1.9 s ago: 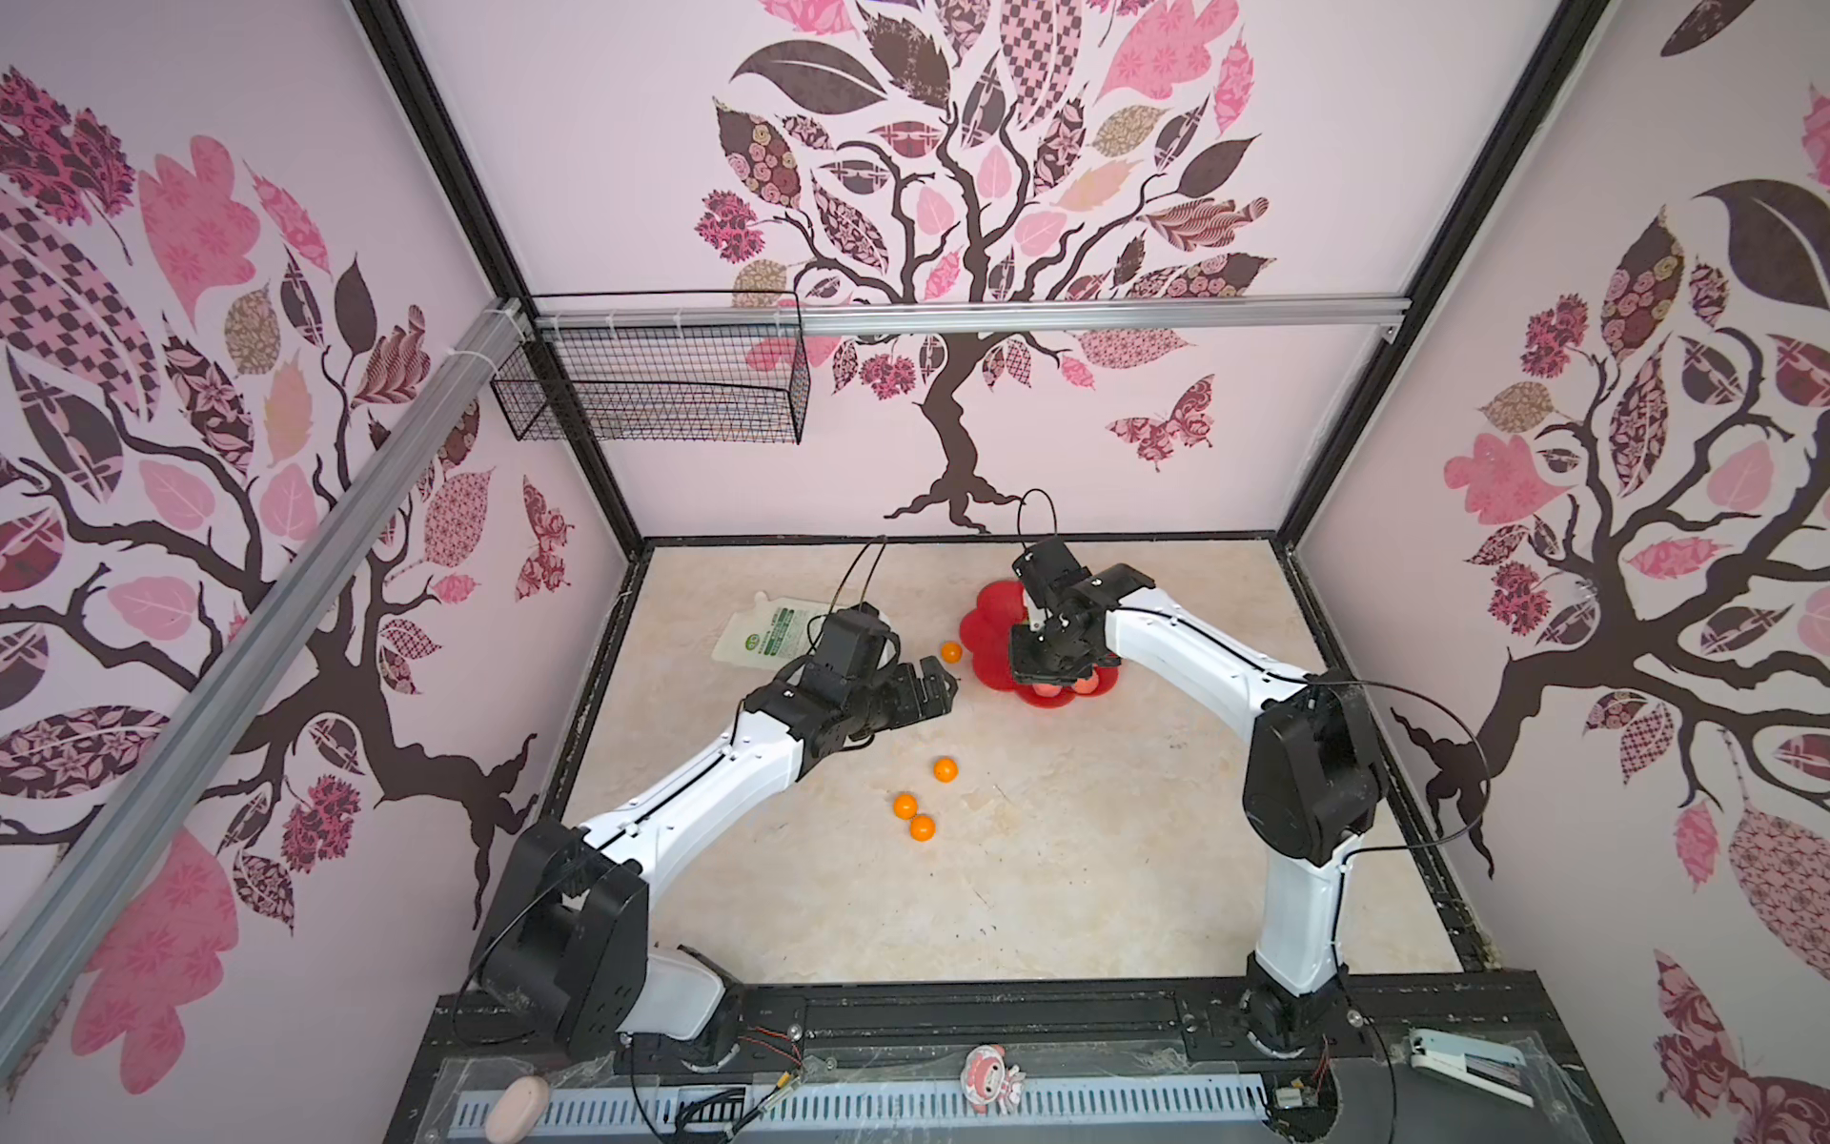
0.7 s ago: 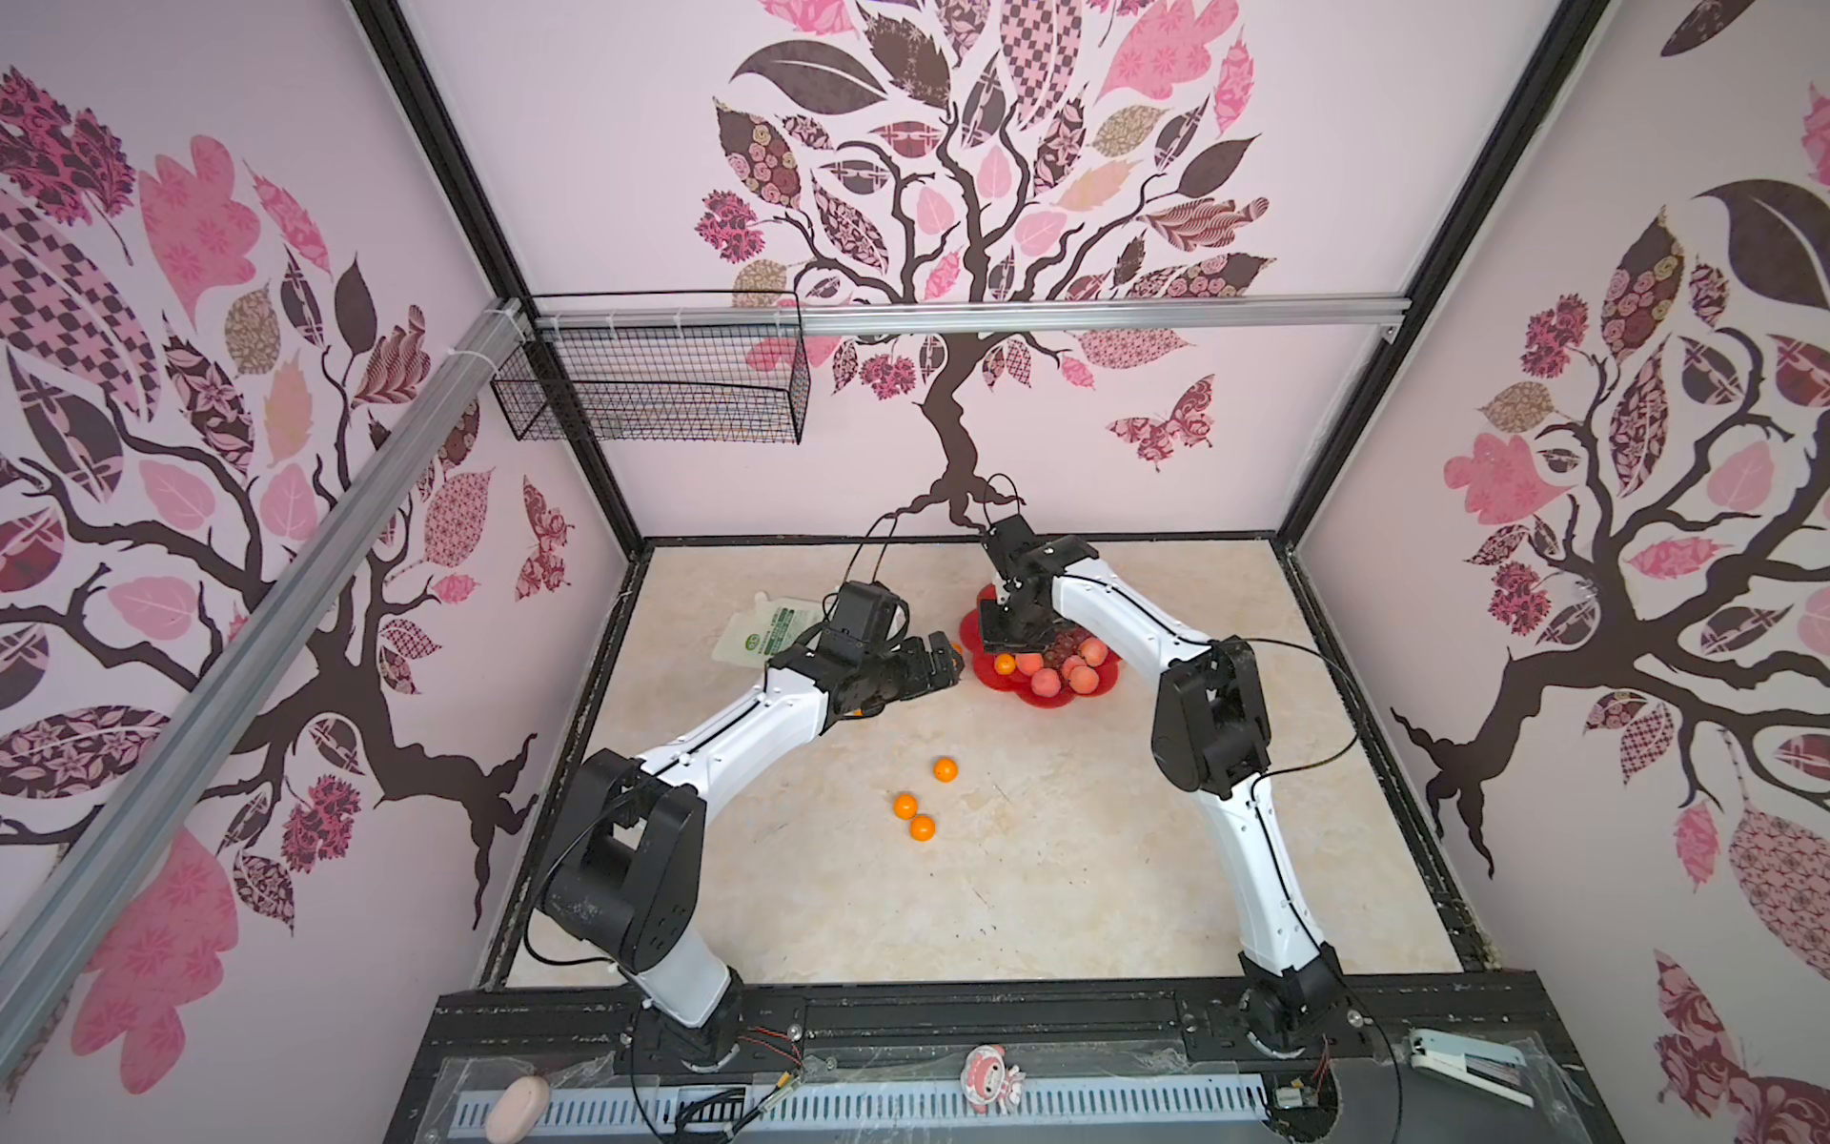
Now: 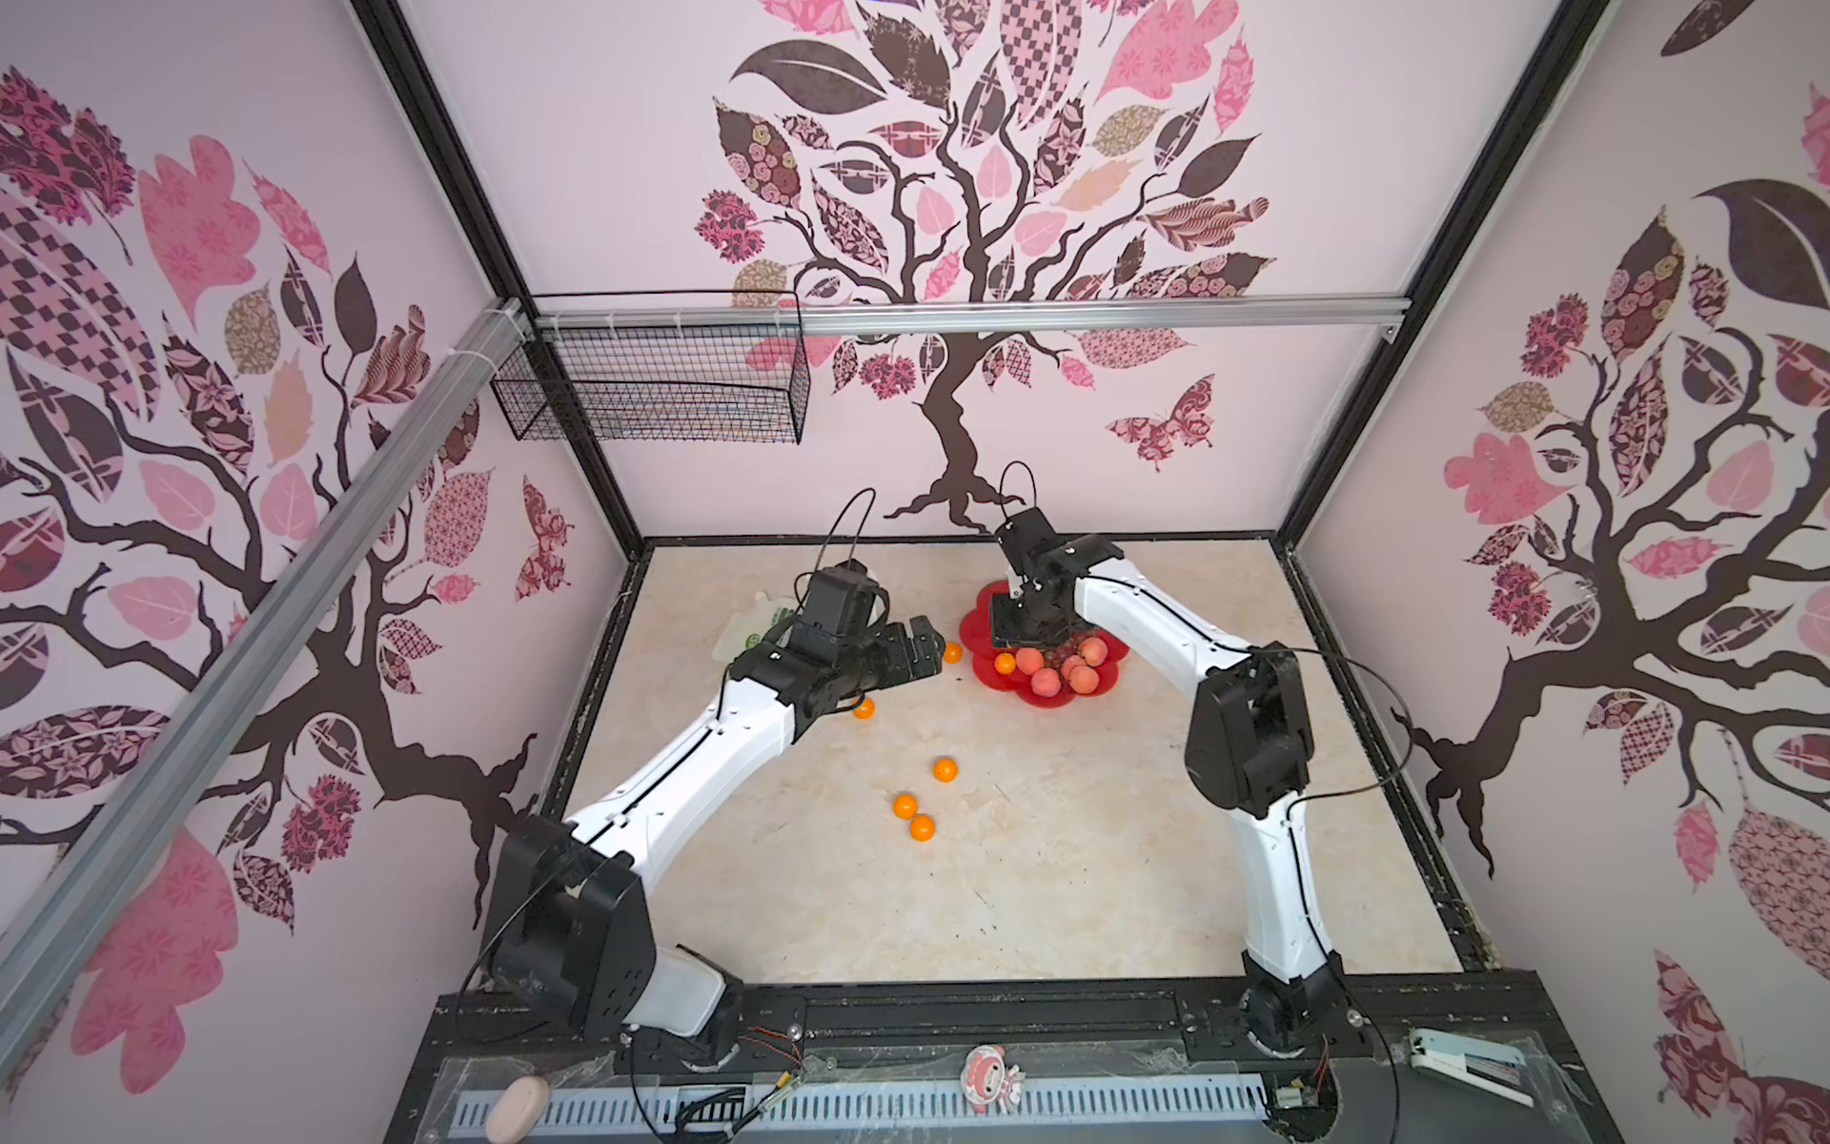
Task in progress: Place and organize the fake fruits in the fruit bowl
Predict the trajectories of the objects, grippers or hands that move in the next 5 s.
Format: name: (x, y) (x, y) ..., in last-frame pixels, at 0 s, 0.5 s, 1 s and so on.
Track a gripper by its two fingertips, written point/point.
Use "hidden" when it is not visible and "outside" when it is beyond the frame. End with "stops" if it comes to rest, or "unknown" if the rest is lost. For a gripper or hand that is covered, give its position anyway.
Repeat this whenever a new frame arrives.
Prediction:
small orange fruit: (944, 769) (944, 769) (944, 769) (944, 769) (944, 769) (947, 769) (953, 764) hidden hidden (1007, 667) (1013, 673)
robot's left gripper: (878, 662)/(942, 644) (830, 738)/(896, 714) (816, 774)/(878, 742) (828, 776)/(888, 744) (830, 775)/(889, 744) (832, 774)/(892, 743) (841, 771)/(900, 743) (866, 734)/(926, 712) (905, 683)/(966, 667) stops
robot's right gripper: (989, 641)/(1019, 642) (955, 718)/(987, 714) (926, 755)/(957, 748) (928, 763)/(958, 756) (930, 769)/(958, 762) (931, 778)/(958, 771) (935, 776)/(956, 771) (969, 704)/(989, 704) (993, 659)/(1012, 661) stops

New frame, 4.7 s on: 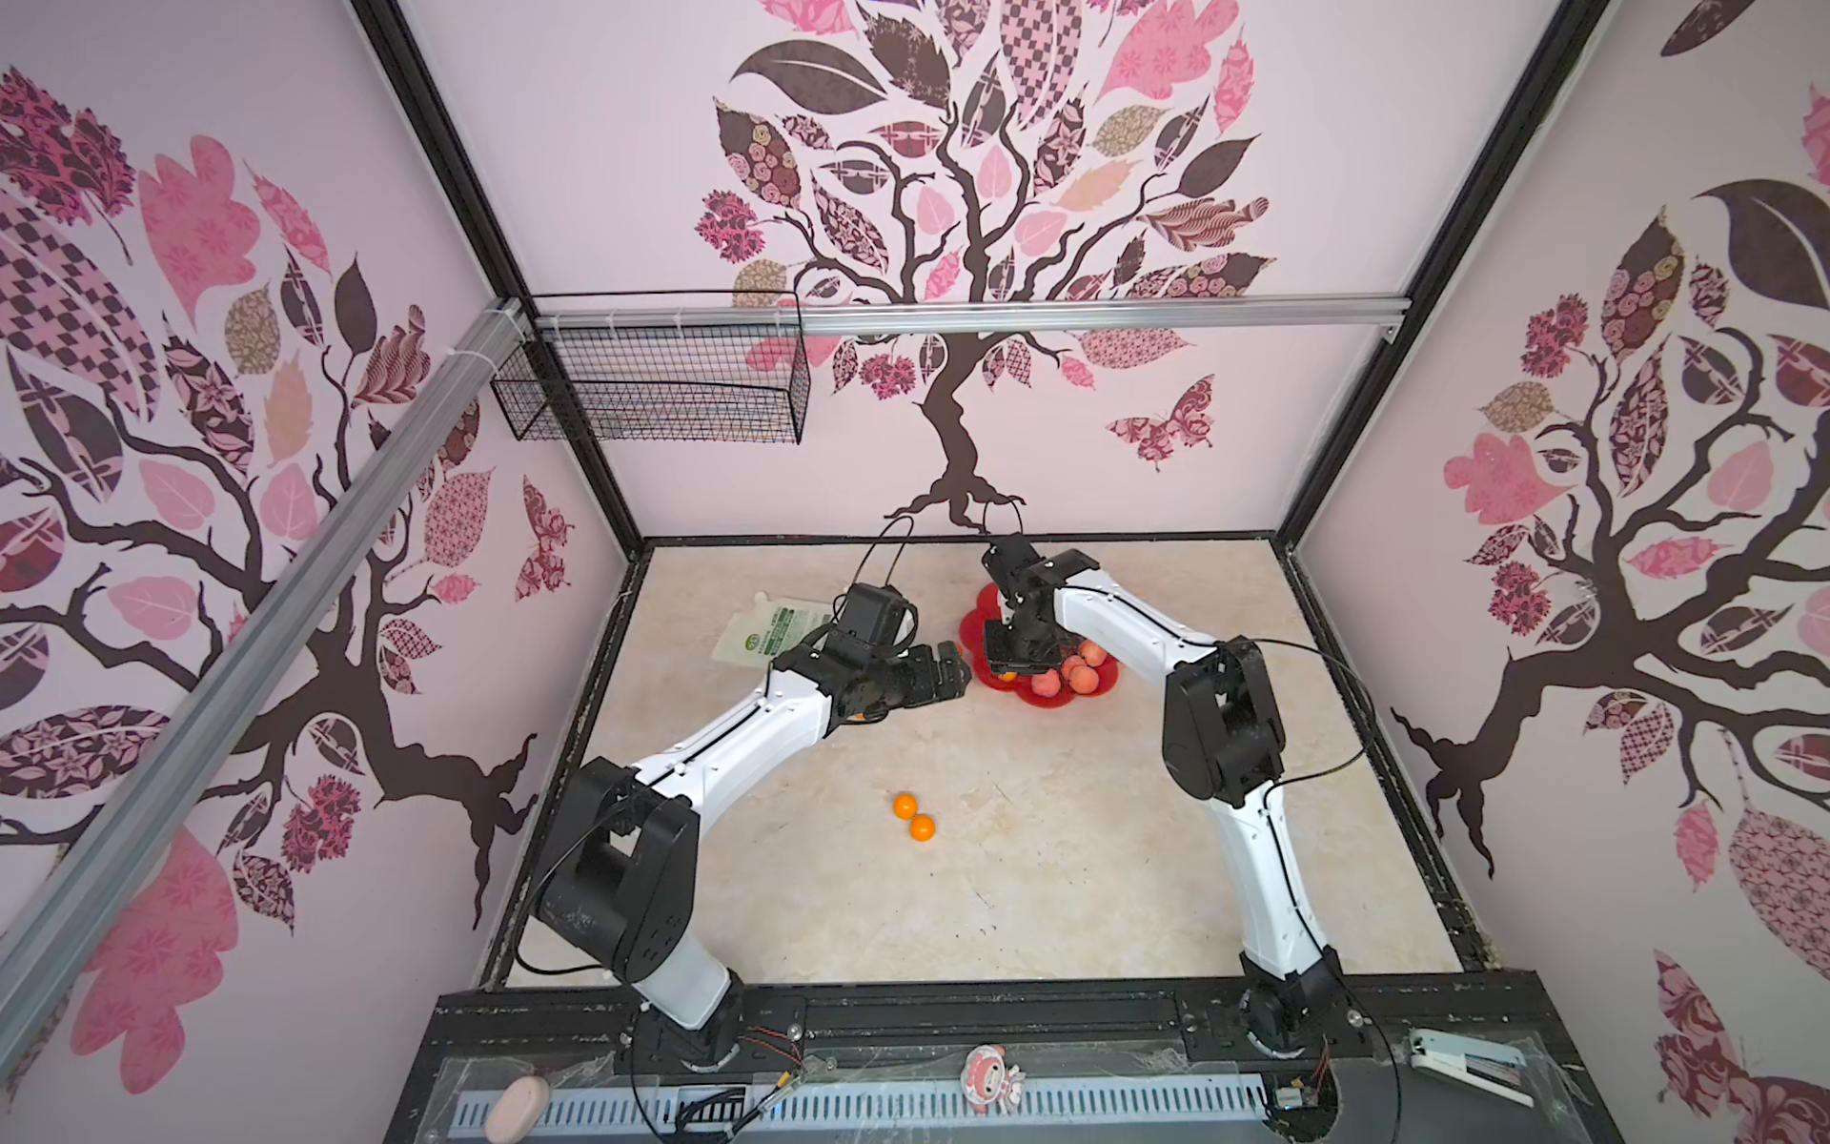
robot's left gripper: (907, 690)/(968, 674) (906, 692)/(968, 678) (862, 724)/(929, 710) (806, 808)/(871, 776) (800, 819)/(856, 777) (806, 818)/(862, 776) (807, 818)/(864, 776) (808, 816)/(865, 775) (823, 770)/(883, 740) (881, 705)/(940, 681) (898, 668)/(955, 642)
robot's right gripper: (994, 670)/(1016, 671) (993, 664)/(1021, 664) (973, 692)/(1003, 690) (931, 793)/(961, 786) (911, 816)/(942, 805) (905, 828)/(935, 817) (909, 837)/(937, 825) (914, 837)/(936, 828) (944, 817)/(965, 811) (996, 718)/(1015, 718) (985, 656)/(1004, 657)

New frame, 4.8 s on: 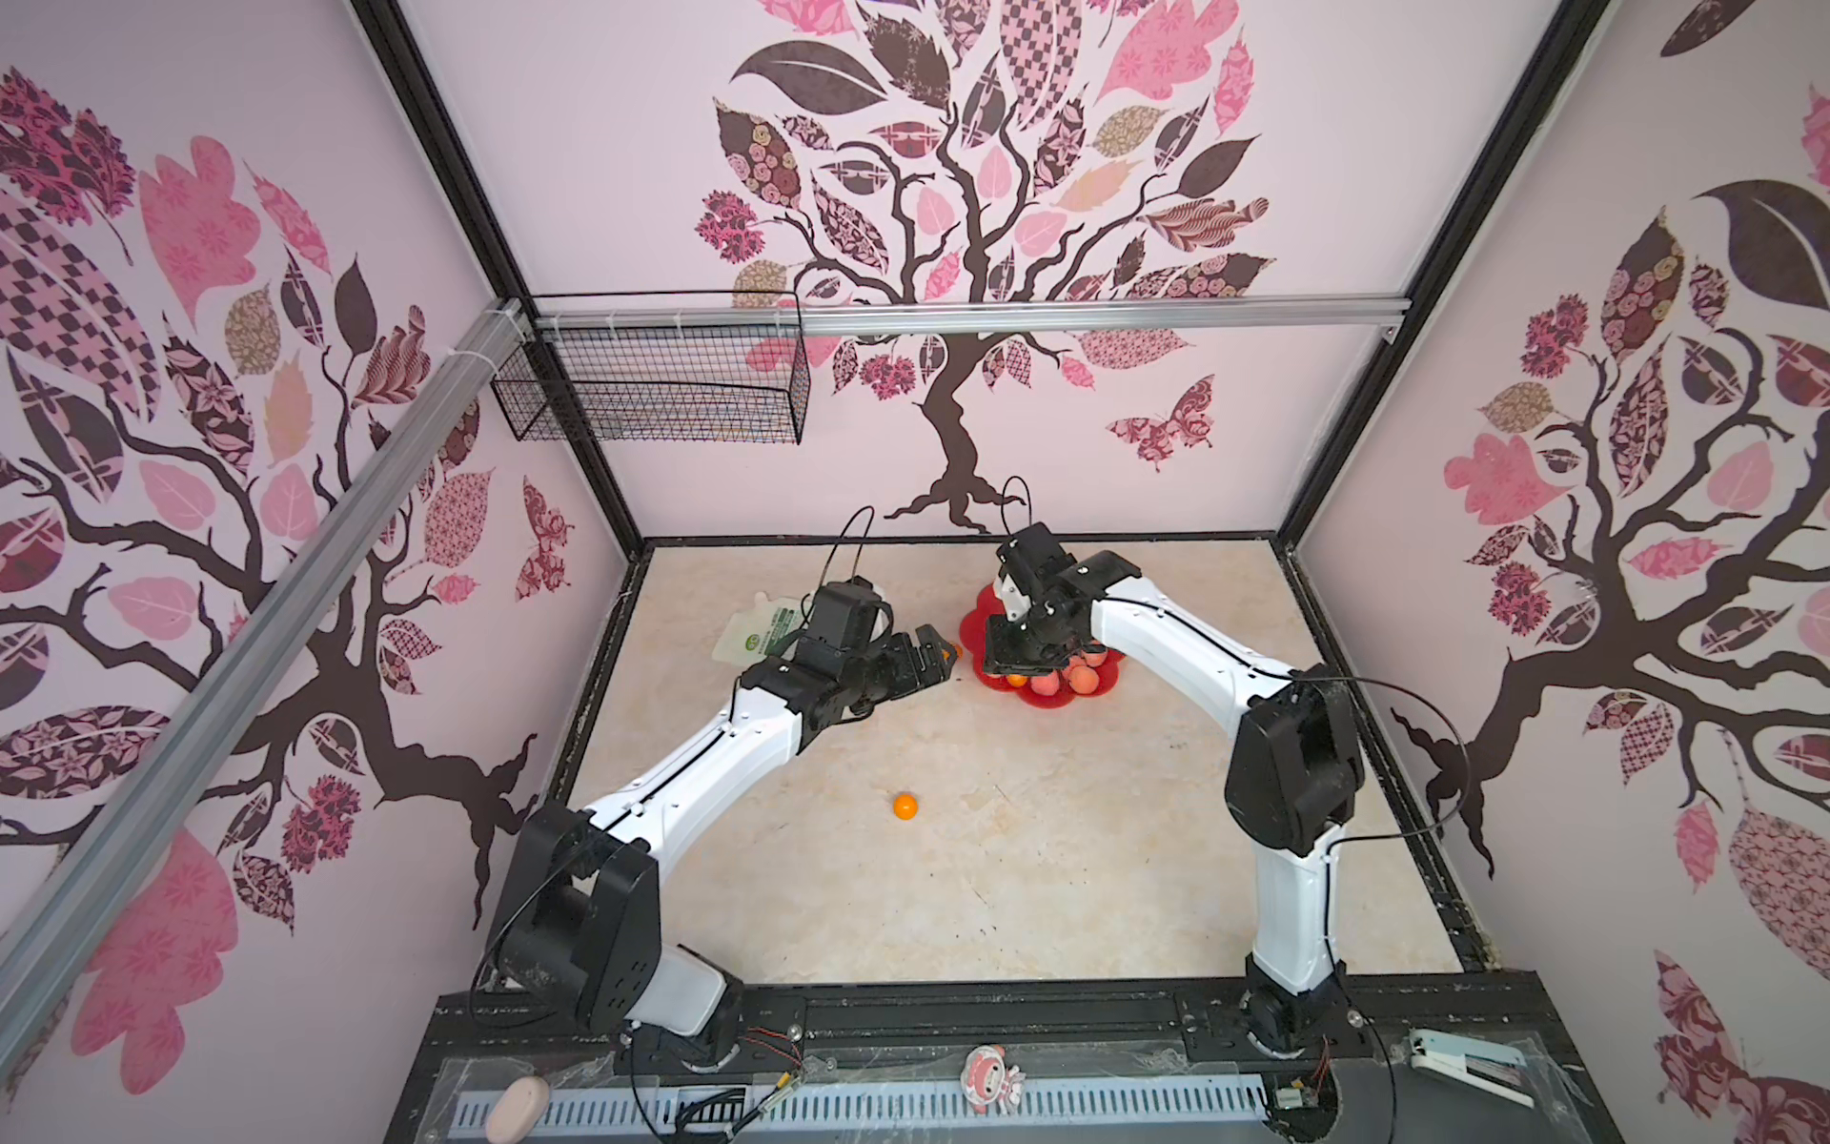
robot's left gripper: (896, 677)/(953, 652) (892, 664)/(946, 637) (898, 656)/(950, 628) (900, 659)/(953, 631) (896, 652)/(952, 628) (851, 712)/(912, 689) (799, 796)/(859, 764) (794, 831)/(849, 789) stops
robot's right gripper: (986, 667)/(1005, 668) (981, 645)/(1001, 645) (978, 652)/(996, 653) (973, 649)/(997, 650) (975, 641)/(1001, 641) (957, 679)/(985, 676) (914, 783)/(943, 775) (891, 800)/(920, 791) stops

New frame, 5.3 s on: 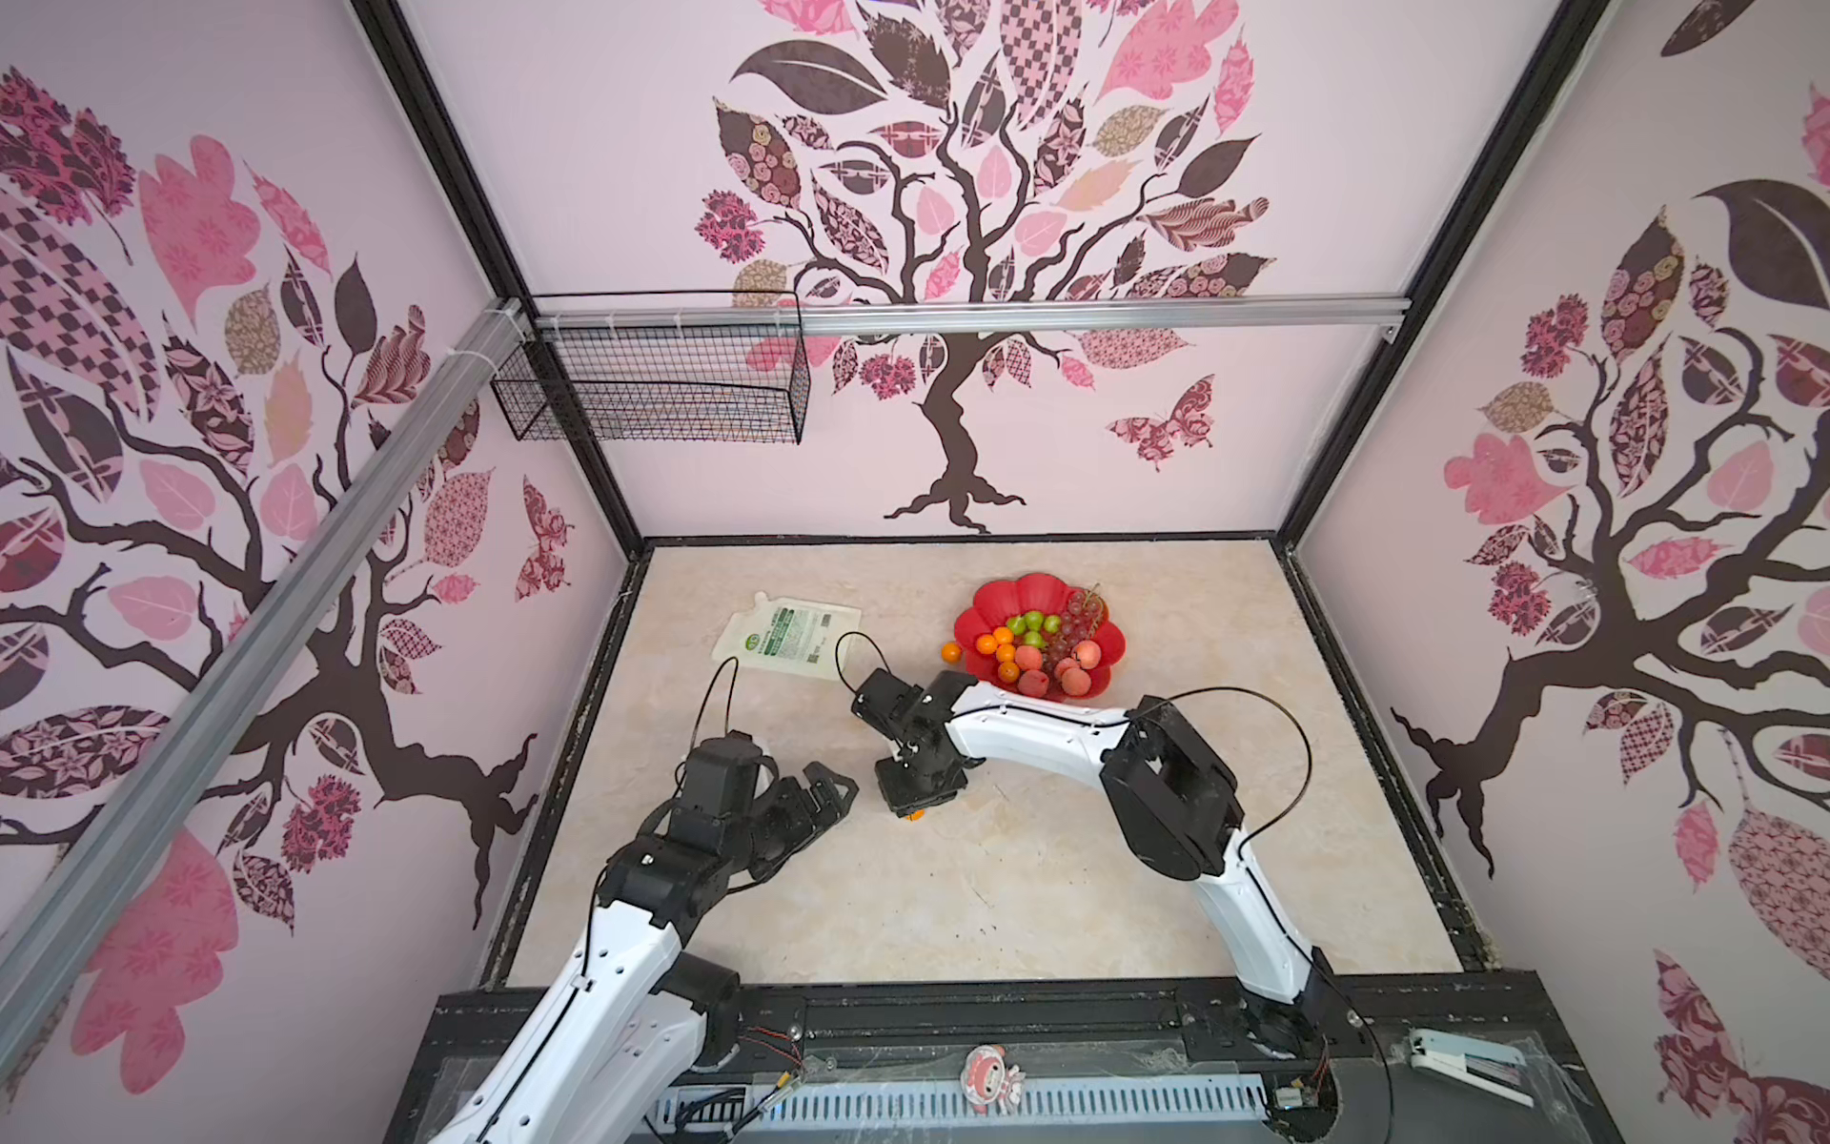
small orange fruit: (915, 809) hidden hidden hidden hidden hidden (989, 666) (989, 666) hidden (989, 666) (989, 666)
robot's left gripper: (804, 832)/(856, 789) (826, 806)/(881, 771) (882, 742)/(939, 715) (904, 692)/(960, 667) (906, 682)/(962, 658) (909, 679)/(965, 655) (907, 685)/(963, 661) (861, 662)/(923, 638) (807, 715)/(862, 699) (827, 704)/(866, 696) (841, 699)/(874, 693)
robot's right gripper: (897, 813)/(919, 806) (931, 799)/(953, 795) (993, 725)/(1014, 726) (991, 658)/(1011, 661) (981, 654)/(1001, 656) (976, 660)/(998, 662) (974, 648)/(998, 650) (979, 648)/(1005, 648) (981, 669)/(1011, 668) (1027, 682)/(1057, 682) (1043, 678)/(1074, 678)

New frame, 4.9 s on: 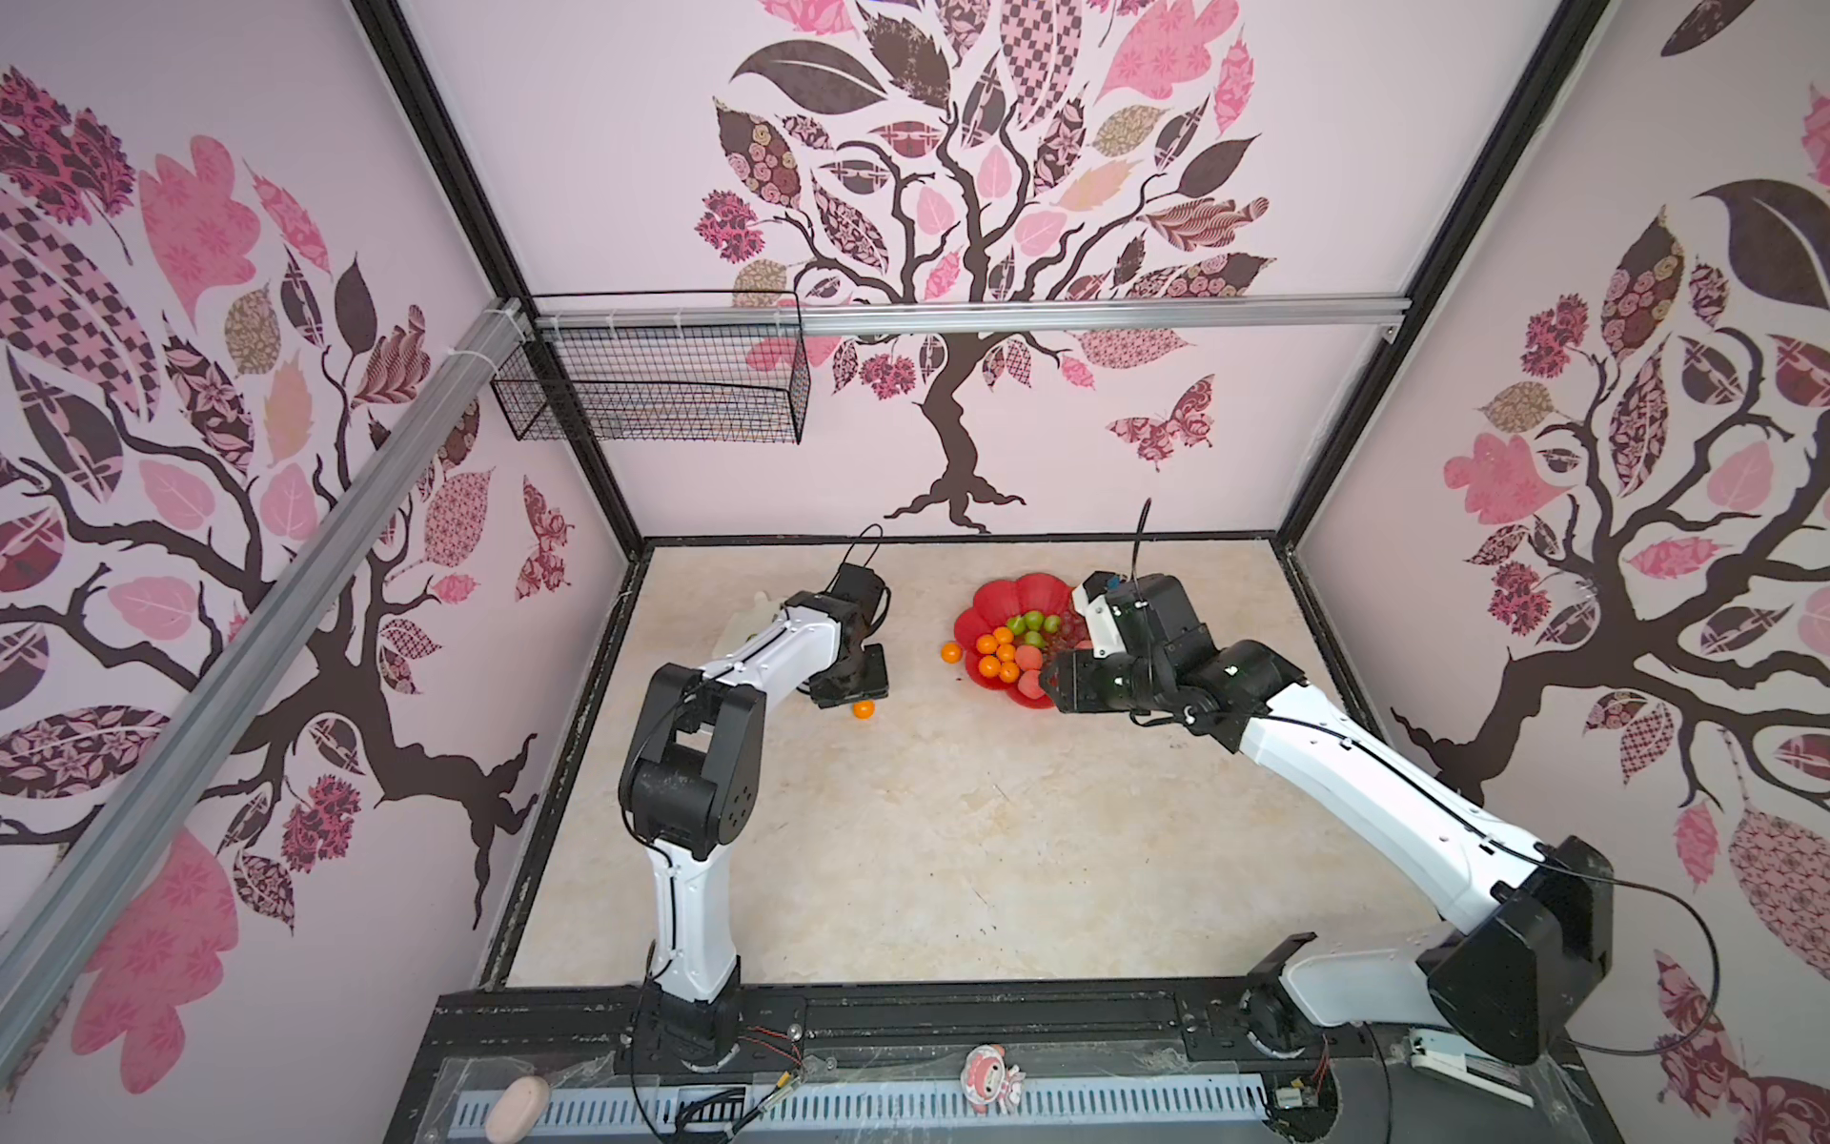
small orange fruit: (861, 706) (861, 706) (861, 704) hidden hidden hidden hidden hidden hidden hidden (1001, 638)
robot's left gripper: (839, 698)/(873, 691) (849, 711)/(877, 708) (849, 708)/(872, 706) (883, 671)/(905, 672) (964, 665)/(985, 668) (996, 665)/(1016, 671) (996, 674)/(1016, 681) (990, 678)/(1019, 688) (984, 635)/(1019, 644) (885, 617)/(915, 610) (868, 631)/(893, 621)
robot's right gripper: (1041, 680)/(1071, 680) (1050, 681)/(1081, 681) (1053, 682)/(1083, 682) (1071, 691)/(1103, 694) (1103, 684)/(1132, 696) (1108, 681)/(1134, 696) (1107, 689)/(1133, 704) (1108, 688)/(1135, 703) (1118, 671)/(1144, 686) (1070, 647)/(1097, 659) (1046, 608)/(1072, 620)

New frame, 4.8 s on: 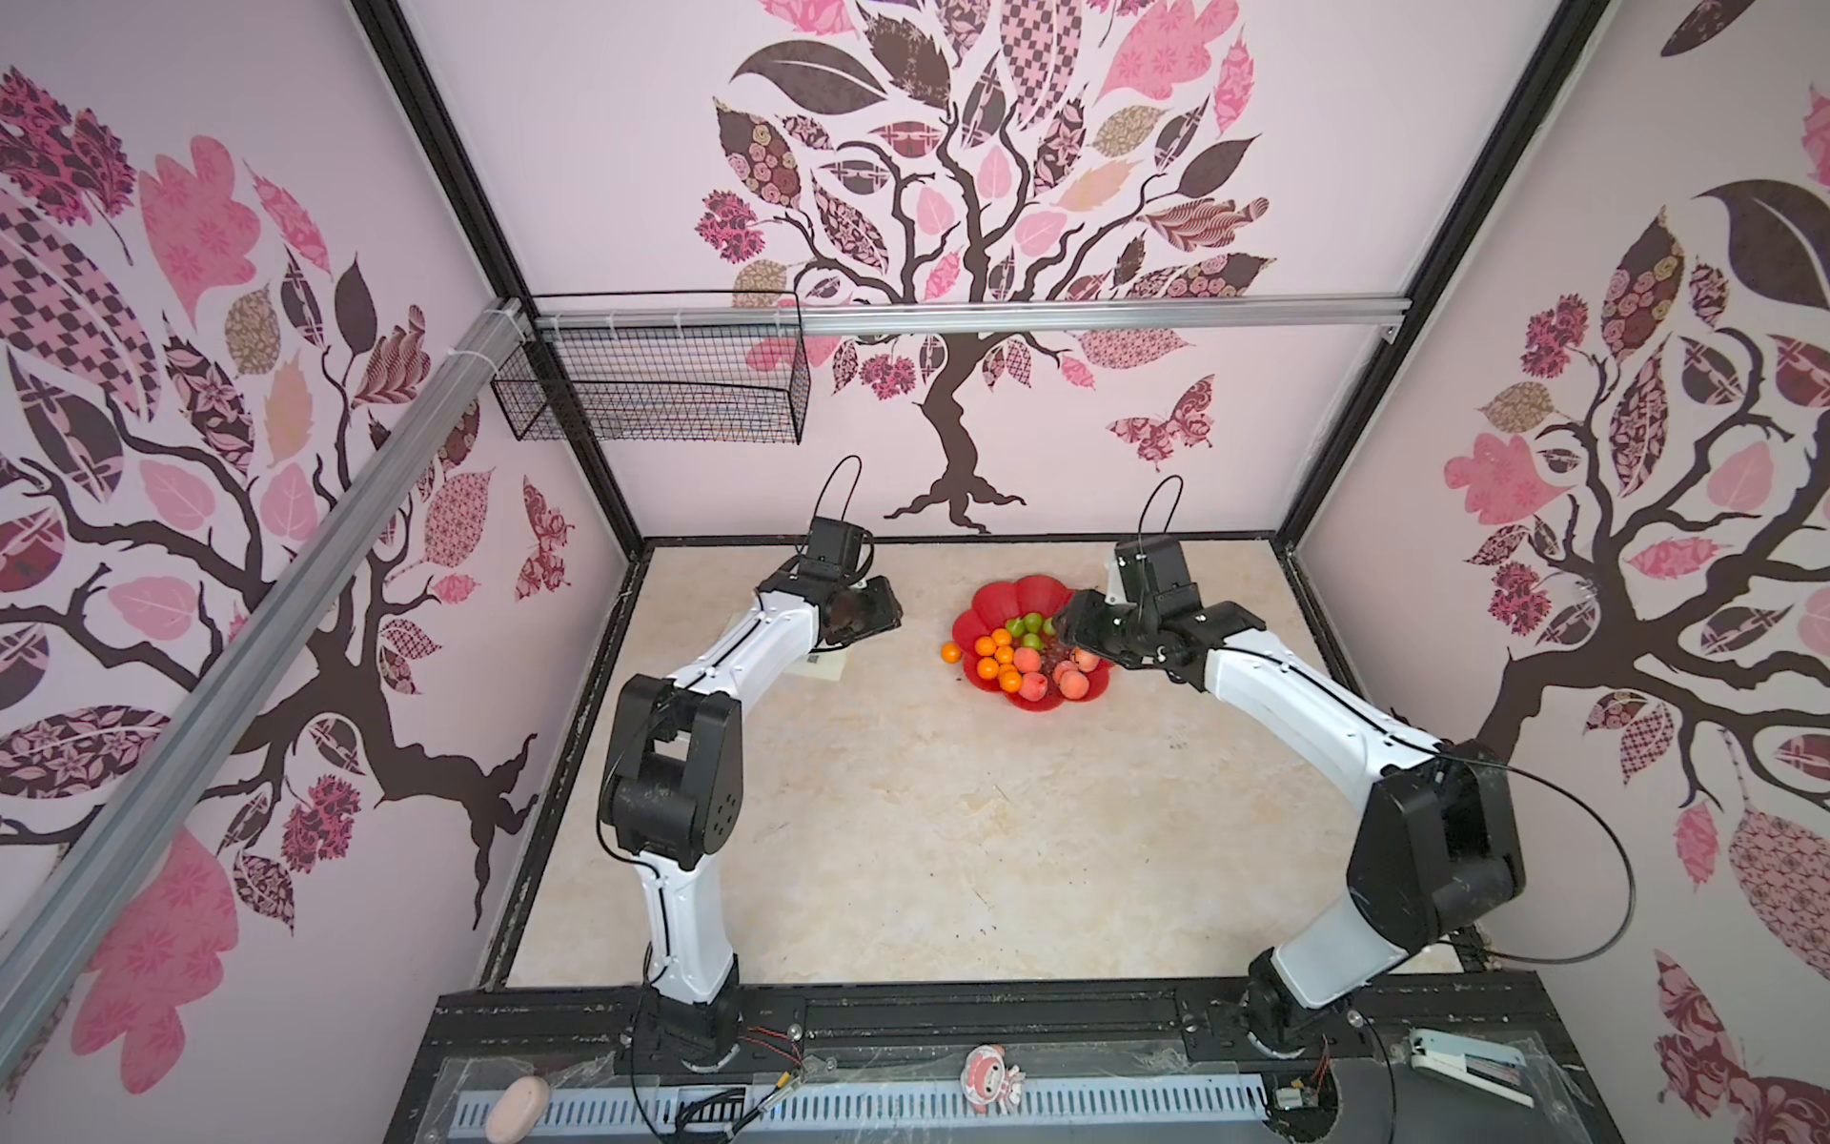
robot's left gripper: (870, 619)/(897, 609) (888, 644)/(914, 634) (929, 640)/(952, 632) (927, 639)/(942, 635) (930, 638)/(952, 631) (937, 651)/(962, 644) (941, 656)/(963, 652) (934, 646)/(954, 643) (948, 622)/(969, 621) (986, 635)/(1006, 638) (987, 643)/(1007, 649)
robot's right gripper: (1052, 620)/(1079, 631) (1039, 607)/(1064, 618) (1038, 607)/(1065, 618) (1038, 607)/(1065, 618) (1038, 608)/(1065, 619) (1037, 608)/(1066, 619) (1037, 609)/(1066, 619) (1072, 636)/(1102, 648) (1101, 650)/(1127, 668) (1114, 655)/(1138, 676) (1116, 654)/(1141, 673)

